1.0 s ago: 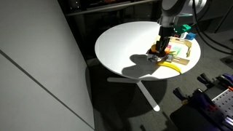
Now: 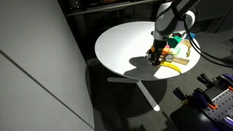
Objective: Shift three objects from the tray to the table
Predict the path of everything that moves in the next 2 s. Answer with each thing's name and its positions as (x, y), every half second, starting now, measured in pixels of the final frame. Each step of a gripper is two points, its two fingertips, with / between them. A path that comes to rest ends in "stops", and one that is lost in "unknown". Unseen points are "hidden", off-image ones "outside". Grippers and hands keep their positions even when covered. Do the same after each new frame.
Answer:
dark red plum: (156, 63) (160, 65) (167, 67) (170, 68) (174, 70)
black robot gripper: (153, 65)/(158, 61) (152, 66)/(158, 60) (152, 63)/(159, 58) (155, 62)/(163, 57) (158, 60)/(166, 55)

